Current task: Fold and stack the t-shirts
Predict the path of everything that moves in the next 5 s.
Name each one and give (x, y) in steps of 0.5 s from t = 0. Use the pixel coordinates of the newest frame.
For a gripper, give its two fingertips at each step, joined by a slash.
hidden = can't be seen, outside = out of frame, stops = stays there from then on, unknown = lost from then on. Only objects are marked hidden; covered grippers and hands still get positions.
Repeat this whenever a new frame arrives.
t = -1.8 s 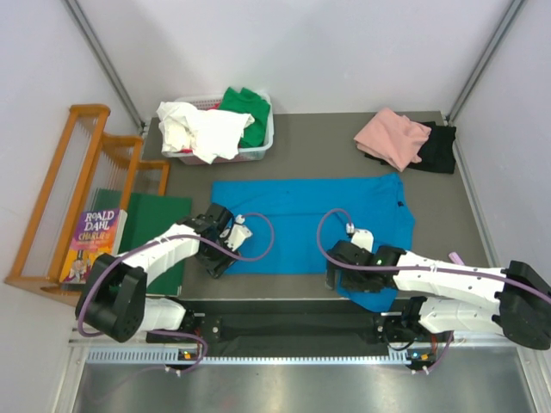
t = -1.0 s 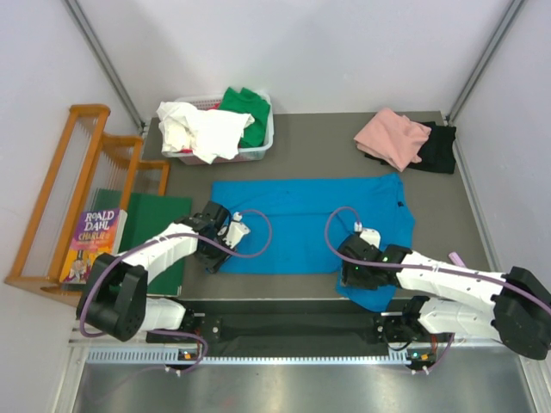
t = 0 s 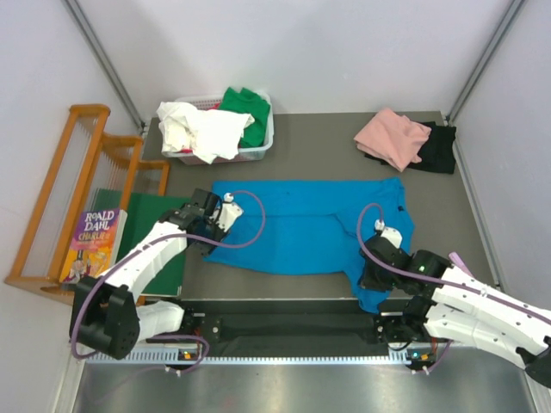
blue t-shirt: (319, 230) (319, 235) (320, 236) (320, 236) (320, 237) (320, 237) (320, 234) (317, 228) (315, 223) (315, 219) (316, 217)
robot's left gripper: (204, 246)/(211, 252) (199, 246)/(208, 256) (199, 260)/(210, 272) (201, 266)/(212, 279) (205, 273)/(213, 283) (209, 271)/(215, 277) (209, 267)/(209, 267) (203, 254)/(203, 254) (202, 243)/(202, 243) (207, 213)/(207, 213) (206, 206)/(206, 206)
robot's right gripper: (360, 282)/(360, 282) (368, 286)/(368, 286) (361, 286)/(361, 286) (357, 285)/(357, 285) (357, 284)/(357, 284) (356, 284)/(356, 284) (360, 275)/(360, 275) (366, 268)/(366, 268) (365, 253)/(365, 253) (373, 223)/(373, 223) (371, 220)/(371, 220)

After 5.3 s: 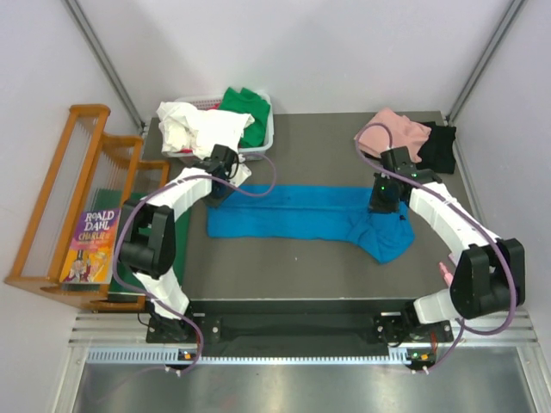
robot's left gripper: (209, 204)/(209, 204) (212, 202)/(212, 202) (197, 182)/(218, 200) (209, 181)/(233, 197) (222, 201)/(245, 215) (219, 210)/(241, 225) (217, 207)/(239, 223) (216, 210)/(236, 226) (214, 210)/(235, 227) (215, 209)/(235, 226) (212, 215)/(232, 232)
robot's right gripper: (371, 210)/(371, 210) (373, 202)/(373, 202) (371, 205)/(371, 205) (367, 199)/(368, 199) (365, 179)/(393, 189) (358, 229)/(387, 238) (361, 226)/(389, 237) (381, 208)/(407, 222) (380, 193)/(407, 206) (339, 208)/(365, 218) (336, 209)/(361, 218)

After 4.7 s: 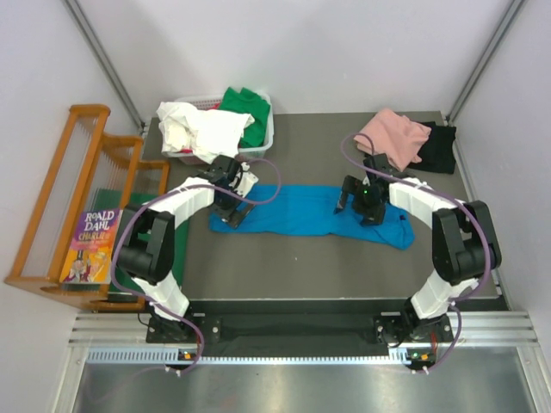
robot's left gripper: (215, 210)/(235, 227) (212, 214)/(232, 232) (211, 215)/(231, 233) (207, 214)/(226, 233) (204, 205)/(221, 226) (227, 183)/(247, 201) (232, 212)/(251, 227) (220, 209)/(239, 224) (219, 209)/(238, 224) (209, 233)/(228, 249) (209, 216)/(228, 233)
robot's right gripper: (335, 213)/(360, 223) (340, 201)/(366, 210) (363, 192)/(389, 203) (359, 162)/(387, 174) (349, 218)/(375, 230) (348, 209)/(374, 221) (349, 207)/(373, 220) (357, 209)/(381, 222) (365, 206)/(390, 219) (363, 194)/(388, 207) (363, 190)/(388, 202)

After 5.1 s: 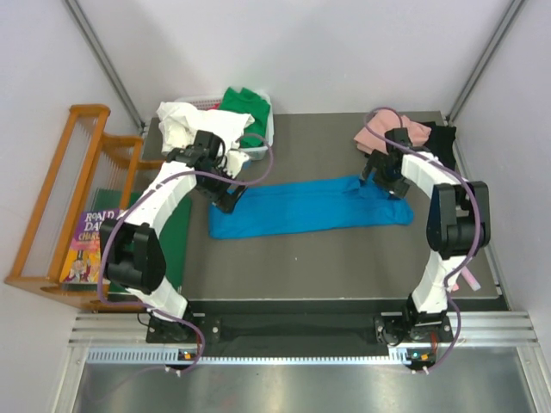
blue t-shirt: (309, 206) (309, 206) (309, 206) (309, 206) (309, 205) (308, 206) (303, 216) (298, 225) (291, 230) (288, 229) (286, 228)
robot's left gripper: (212, 195)/(232, 212) (232, 209)/(251, 223) (227, 207)/(246, 221) (224, 209)/(243, 225) (226, 209)/(244, 227) (234, 208)/(247, 232) (254, 229)/(254, 258) (260, 248)/(257, 277) (269, 263)/(269, 291) (274, 257)/(278, 284) (271, 175)/(287, 199)
robot's right gripper: (364, 185)/(388, 198) (353, 180)/(380, 191) (361, 191)/(387, 202) (365, 197)/(391, 208) (363, 193)/(388, 203) (361, 190)/(386, 200) (358, 184)/(384, 195) (347, 178)/(372, 186) (327, 167)/(351, 175) (317, 153)/(338, 163) (318, 131)/(341, 140)

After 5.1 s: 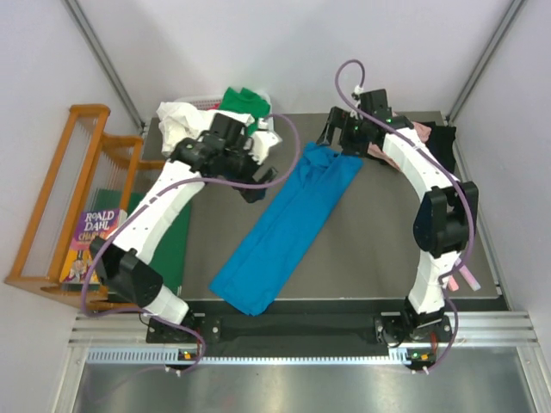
blue t-shirt: (285, 227) (283, 228) (282, 228) (284, 227) (285, 227) (285, 226) (286, 226) (288, 223) (291, 215) (295, 206) (295, 206)
robot's left gripper: (246, 175)/(265, 197) (231, 191)/(251, 210) (232, 196)/(251, 215) (230, 194)/(250, 214) (230, 196)/(249, 216) (229, 196)/(249, 217) (227, 201)/(247, 221) (229, 199)/(248, 219) (228, 207)/(247, 226) (203, 196)/(228, 214) (162, 220)/(193, 228)
robot's right gripper: (317, 145)/(341, 154) (309, 188)/(333, 195) (306, 191)/(331, 197) (324, 168)/(348, 175) (303, 165)/(327, 172) (299, 185)/(322, 193) (300, 177)/(323, 185) (302, 162)/(322, 175) (315, 132)/(326, 147) (251, 197)/(273, 188) (272, 268)/(295, 246)

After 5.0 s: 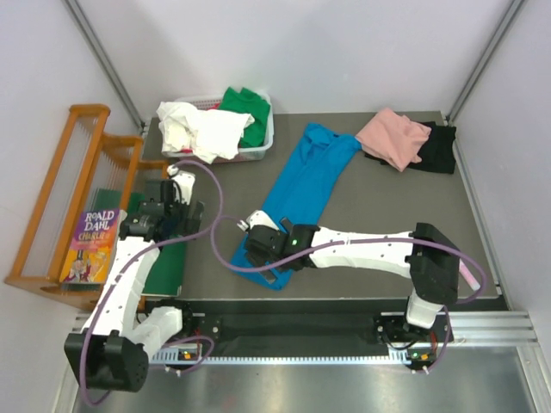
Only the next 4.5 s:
robot's left gripper: (162, 220)/(193, 228) (157, 214)/(187, 214) (162, 215)/(191, 216) (161, 215)/(190, 216) (160, 214)/(190, 216) (161, 216)/(190, 218) stops
robot's right gripper: (272, 268)/(295, 246) (263, 285)/(284, 261) (246, 289)/(264, 263) (250, 275)/(268, 254) (251, 276)/(267, 255) (247, 285)/(264, 264) (246, 284)/(261, 266) (246, 276)/(263, 260) (252, 276)/(267, 261) (262, 268)/(263, 268)

